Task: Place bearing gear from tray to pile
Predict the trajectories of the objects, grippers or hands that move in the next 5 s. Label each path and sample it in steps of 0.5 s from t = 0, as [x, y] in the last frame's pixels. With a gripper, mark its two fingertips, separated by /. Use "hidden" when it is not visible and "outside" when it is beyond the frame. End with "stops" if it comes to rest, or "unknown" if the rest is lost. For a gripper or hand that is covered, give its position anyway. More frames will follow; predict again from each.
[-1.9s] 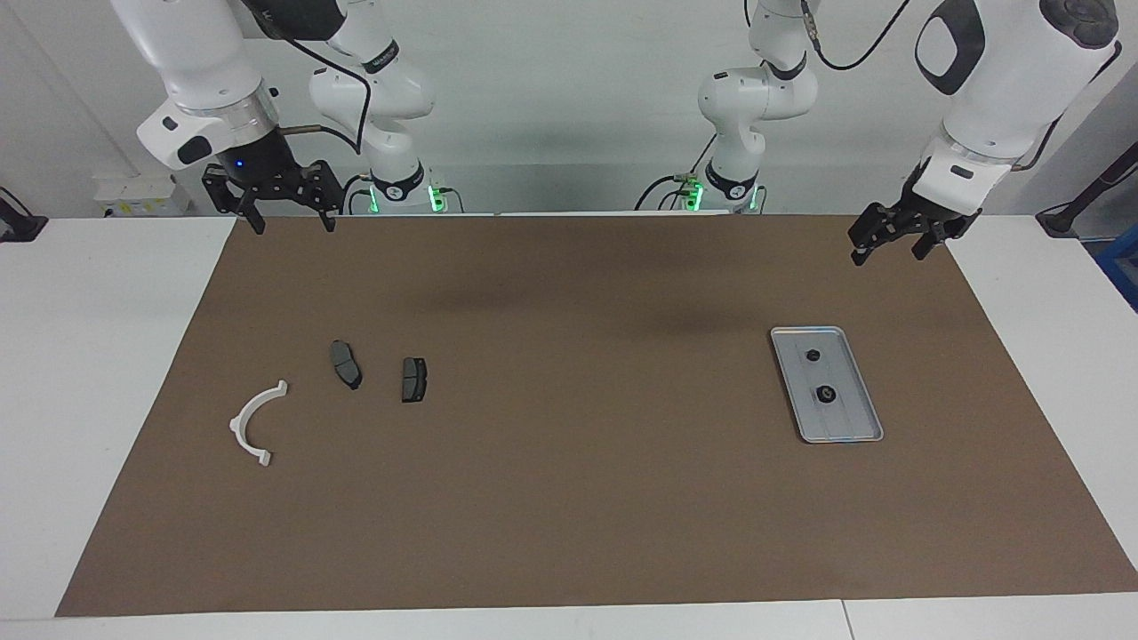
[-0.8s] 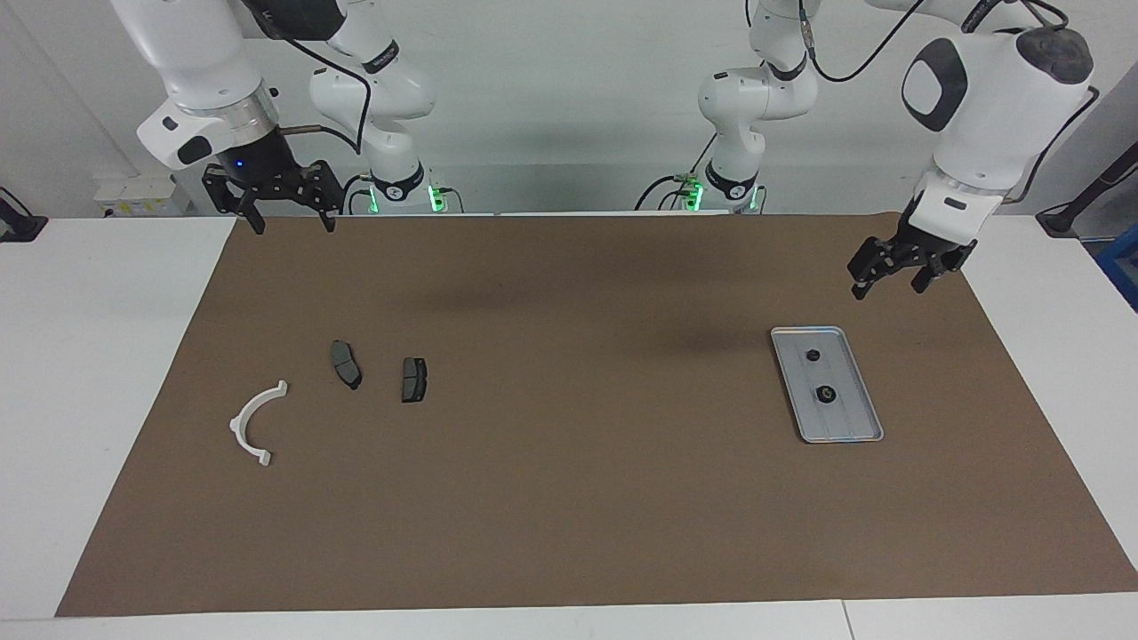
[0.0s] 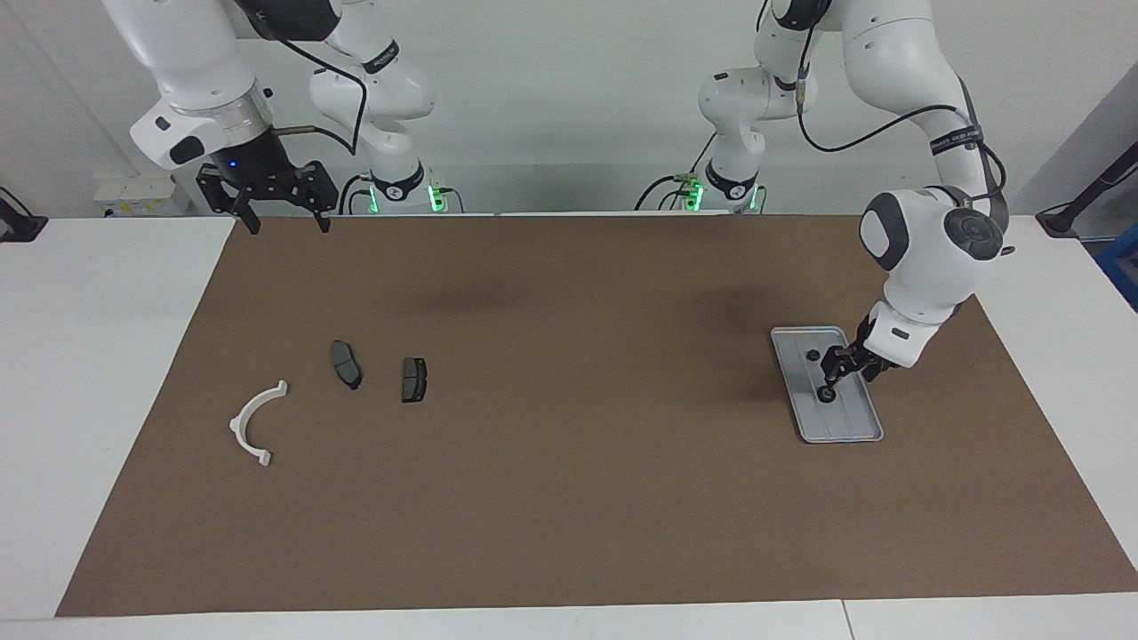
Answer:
larger black bearing gear: [825, 393] [825, 393] [825, 393] [822, 393] [812, 392] [694, 379] [635, 376] stops
robot's left gripper: [833, 384]/[869, 377] [823, 398]/[855, 392] [815, 396]/[847, 390] [815, 397]/[841, 392] [814, 396]/[830, 392] [680, 383]/[696, 375] [624, 386]/[639, 379] [622, 386]/[637, 379] [644, 373]/[686, 356] [748, 355]/[794, 349] [803, 357]/[844, 355]
robot's right gripper: [258, 229]/[323, 228] [254, 229]/[319, 228] [258, 229]/[323, 228] [310, 279]/[370, 274] [336, 313]/[392, 312] [354, 312]/[407, 316] [354, 312]/[407, 316] [354, 312]/[407, 316] [357, 311]/[410, 316] [444, 303]/[494, 314] [526, 323]/[574, 337]

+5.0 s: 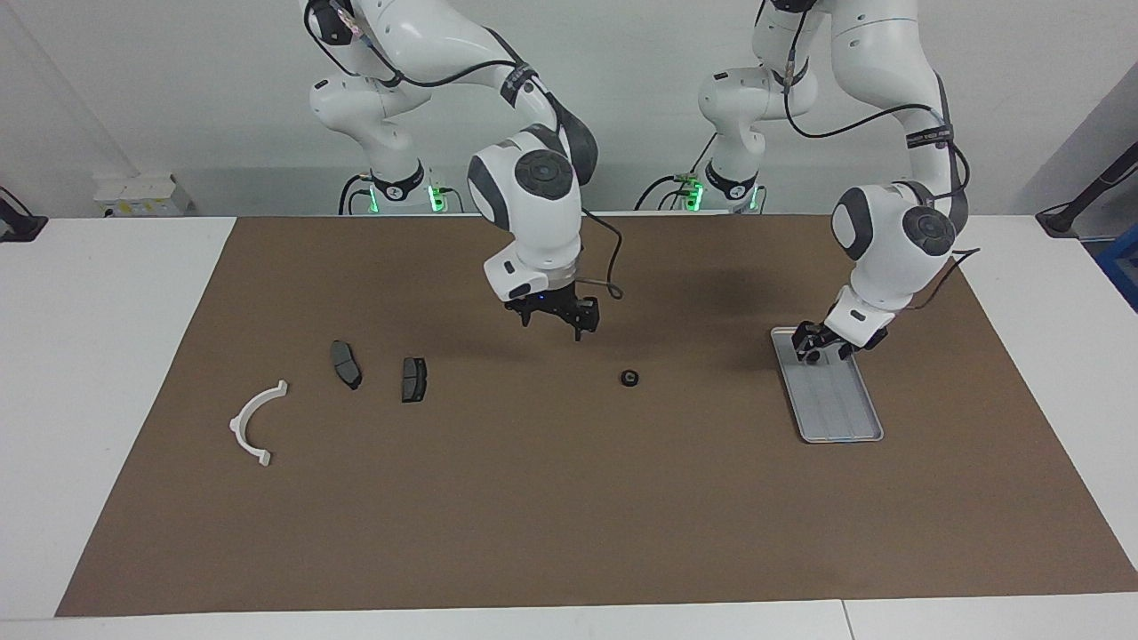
larger black bearing gear: [629, 377] [629, 377] [629, 377] [629, 377] [629, 377] [632, 378] [619, 376] [543, 359] [392, 345] [327, 418] [332, 451]
smaller black bearing gear: [813, 354] [813, 354] [813, 354] [813, 354] [810, 354] [815, 358] [805, 358] [757, 360] [667, 363] [621, 377] [624, 377]
robot's left gripper: [803, 357]/[844, 356] [796, 356]/[831, 354] [800, 356]/[828, 354] [801, 355]/[825, 353] [807, 355]/[818, 354] [816, 358]/[827, 357] [803, 360]/[814, 358] [768, 364]/[779, 360] [643, 367]/[654, 363] [617, 383]/[627, 379] [621, 381]/[645, 370]
robot's right gripper: [527, 324]/[575, 337] [578, 354]/[624, 371] [601, 366]/[646, 381] [607, 370]/[651, 386] [613, 374]/[649, 387] [619, 378]/[646, 387] [626, 382]/[642, 388] [547, 357]/[567, 362] [345, 344]/[369, 341] [321, 424]/[342, 420] [322, 456]/[342, 453]

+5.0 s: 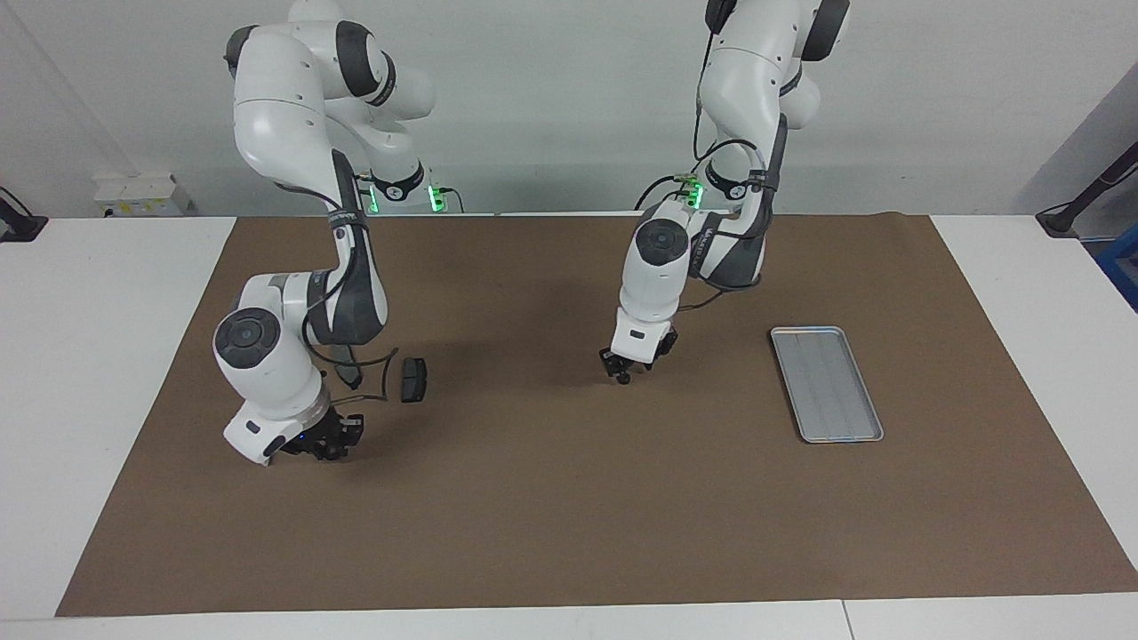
robot's left gripper: [622, 381]/[647, 370] [767, 323]/[812, 302] [818, 288]/[863, 270] [834, 293]/[879, 277] [828, 288]/[876, 275] [823, 288]/[872, 275] [813, 287]/[863, 275] [825, 268]/[877, 256] [830, 256]/[886, 249] stops
robot's right gripper: [322, 456]/[342, 453] [326, 461]/[346, 458] [320, 457]/[367, 449] [404, 386]/[460, 387] [534, 327]/[586, 338] [598, 343]/[644, 356] [601, 364]/[646, 378] [605, 369]/[646, 381] [607, 377]/[642, 387] [618, 383]/[633, 387] [614, 383]/[625, 386]

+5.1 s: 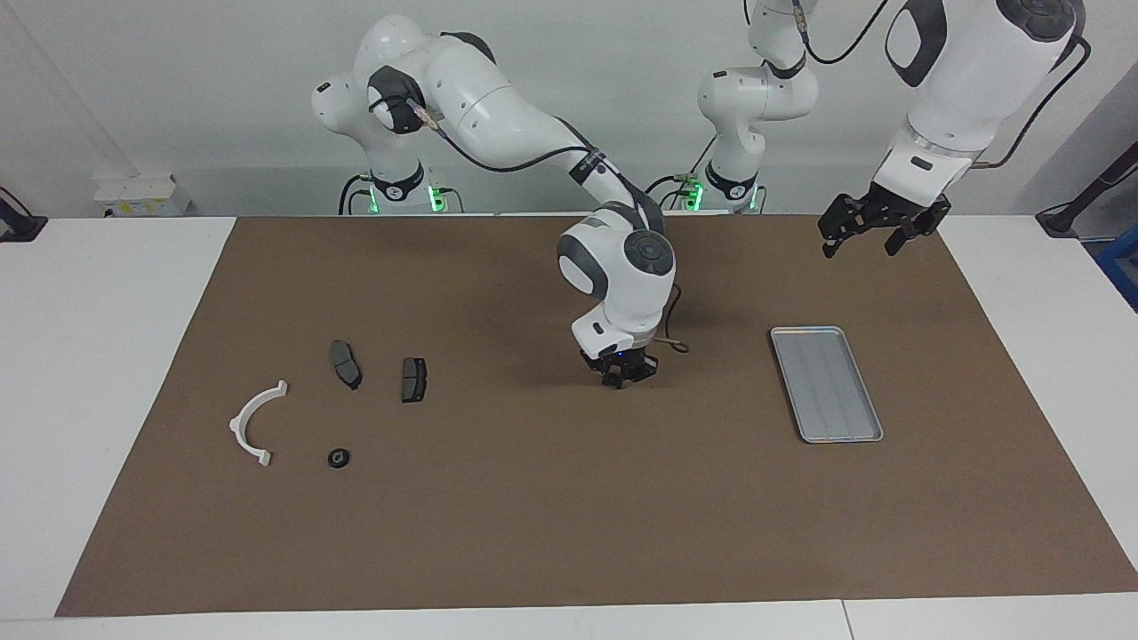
smaller black bearing gear: [612, 380] [458, 412] [396, 451] stops
robot's right gripper: [603, 384]/[615, 387] [447, 415]/[462, 415] [389, 461]/[403, 460] [389, 463]/[405, 462] [365, 458]/[419, 453] [335, 456]/[392, 453] [311, 414]/[373, 408] [288, 280]/[355, 275] [272, 228]/[337, 222] [270, 230]/[335, 225] [260, 238]/[327, 234]

